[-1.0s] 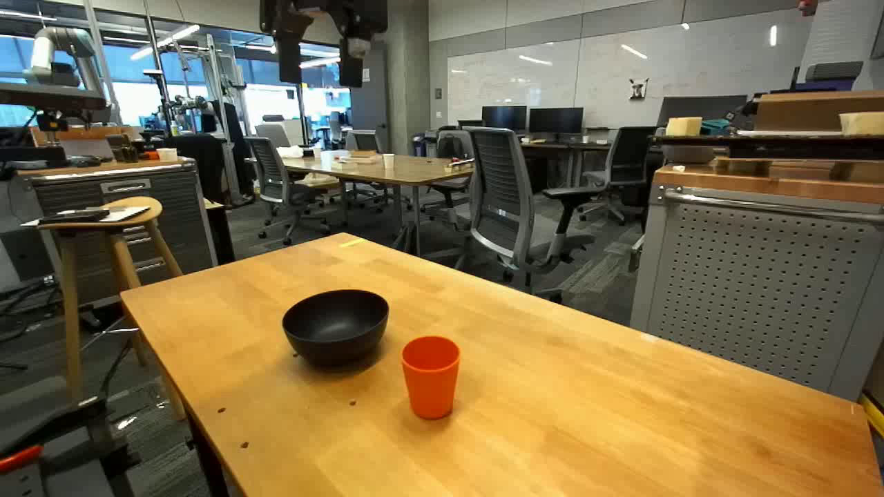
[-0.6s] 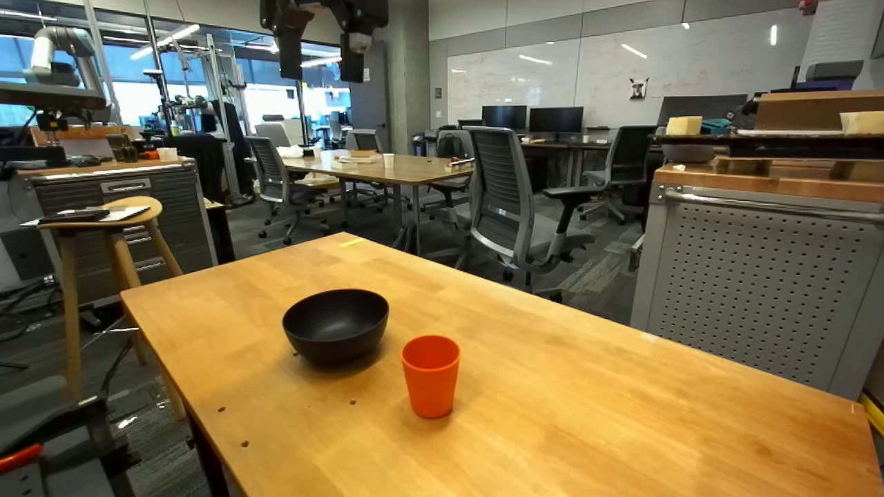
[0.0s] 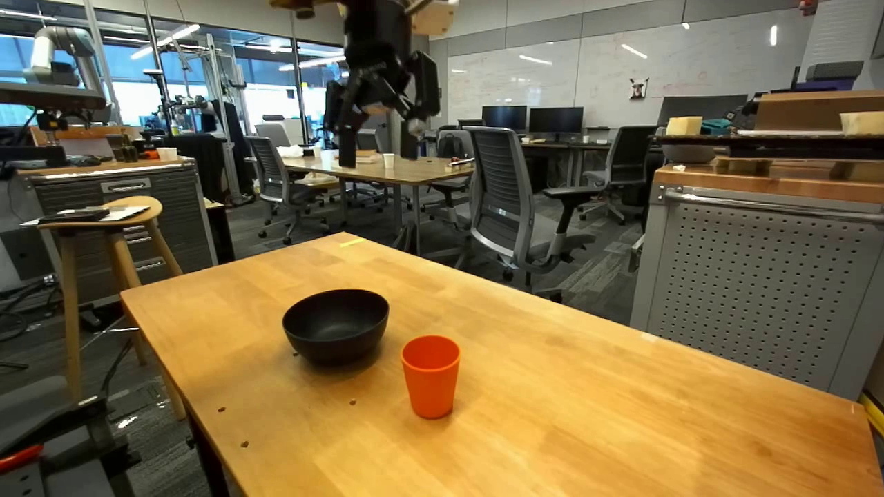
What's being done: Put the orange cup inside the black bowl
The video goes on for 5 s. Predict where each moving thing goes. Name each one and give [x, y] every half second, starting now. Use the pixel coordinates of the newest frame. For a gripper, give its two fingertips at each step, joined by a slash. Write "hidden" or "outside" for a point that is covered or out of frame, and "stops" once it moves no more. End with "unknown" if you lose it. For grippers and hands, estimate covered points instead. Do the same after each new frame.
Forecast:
orange cup: [431, 377] [431, 377] [431, 377] [431, 377] [431, 377] [431, 377] [434, 374] [448, 376] [418, 341] [380, 297] [384, 307]
gripper: [409, 156]/[351, 166] [464, 271]/[402, 265] [461, 314]/[403, 297] [446, 342]/[392, 315] [443, 343]/[390, 315] [438, 352]/[388, 324] [438, 365]/[412, 350] [432, 362]/[429, 360] [399, 328]/[396, 327] [357, 279]/[355, 278] [347, 281]/[344, 280]

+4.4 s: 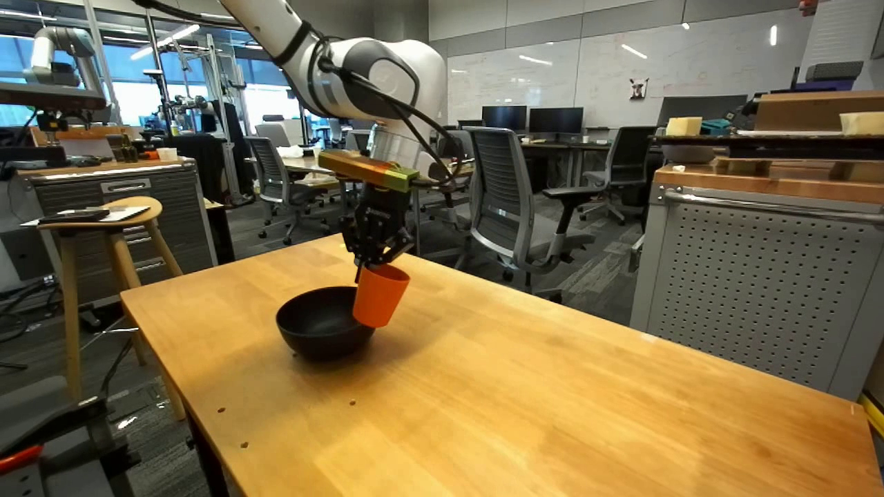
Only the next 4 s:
orange cup: [380, 295] [383, 305] [386, 315] [385, 322] [376, 324] [362, 330] [355, 330] stops
black bowl: [329, 323] [344, 324] [359, 325] [366, 328] [356, 333] [349, 334] [343, 333] stops
gripper: [365, 287]/[362, 286] [341, 273]/[339, 272] [369, 316]/[367, 315] [371, 315]/[368, 314] [362, 335]/[350, 331] [355, 348]/[315, 337] [345, 317]/[296, 311] [334, 254]/[286, 256] [329, 225]/[282, 229]

